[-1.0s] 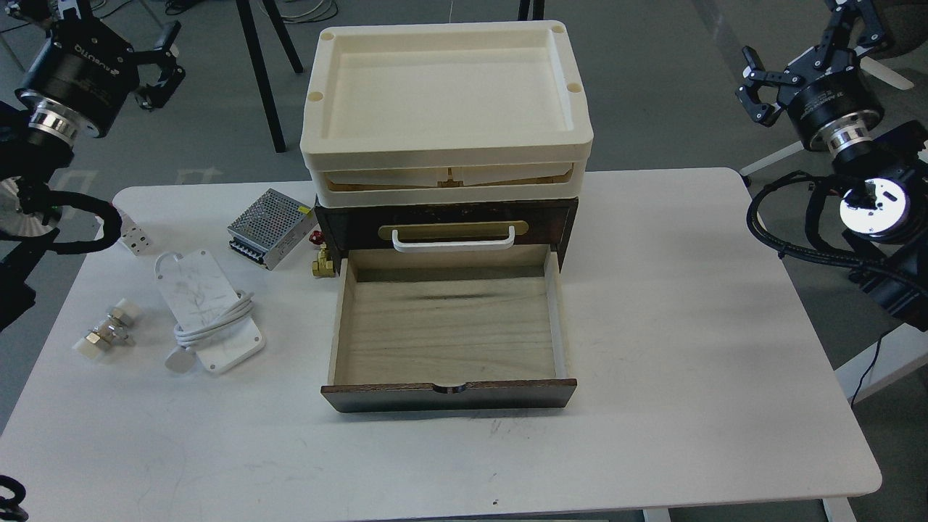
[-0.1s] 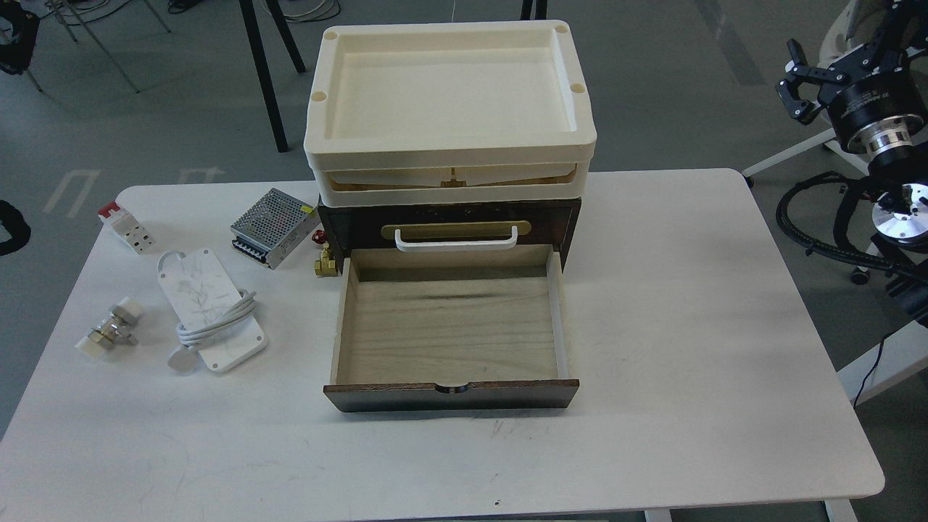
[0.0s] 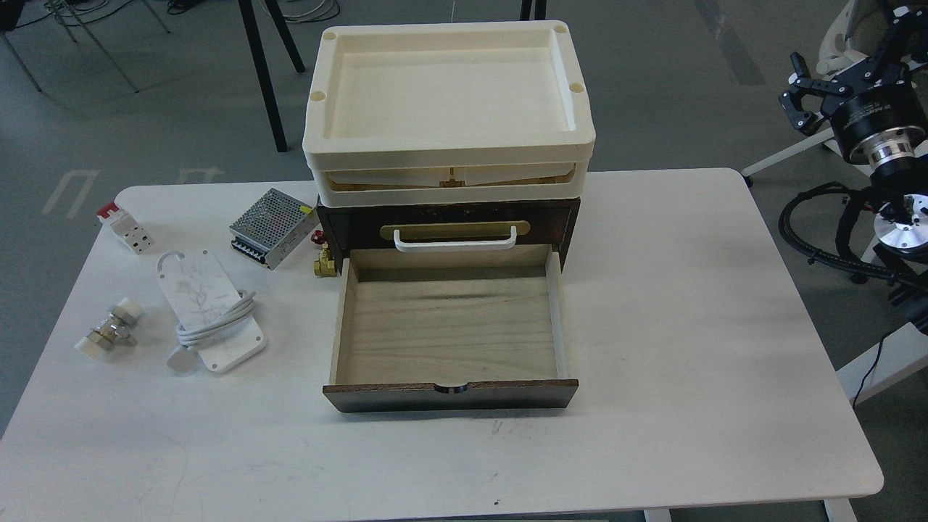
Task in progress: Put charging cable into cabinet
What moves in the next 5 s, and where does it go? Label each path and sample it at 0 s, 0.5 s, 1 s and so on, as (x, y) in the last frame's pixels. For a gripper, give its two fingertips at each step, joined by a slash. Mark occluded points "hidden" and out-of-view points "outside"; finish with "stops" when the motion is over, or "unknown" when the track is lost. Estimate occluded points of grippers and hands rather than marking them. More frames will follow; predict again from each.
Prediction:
white power strip with coiled cable: (207, 310) (207, 310) (207, 310) (207, 310) (207, 310) (244, 306) (324, 299) (404, 292) (434, 309) (476, 341) (468, 349)
robot's left gripper: outside (243, 220)/(203, 204) (244, 305)/(206, 278) (229, 321)/(198, 300) (219, 325)/(210, 319) (212, 310)/(212, 310) (226, 267)/(226, 267) (402, 281)/(402, 281) (432, 313)/(404, 297) (348, 207)/(320, 212) outside/(131, 37)
robot's right gripper: (883, 8)/(803, 58) (903, 23)/(820, 69) (916, 92)/(836, 129) outside/(848, 131) outside/(849, 135) outside/(853, 137) outside/(854, 142) outside/(854, 141) outside/(852, 142) outside/(851, 129) (845, 3)/(767, 50)

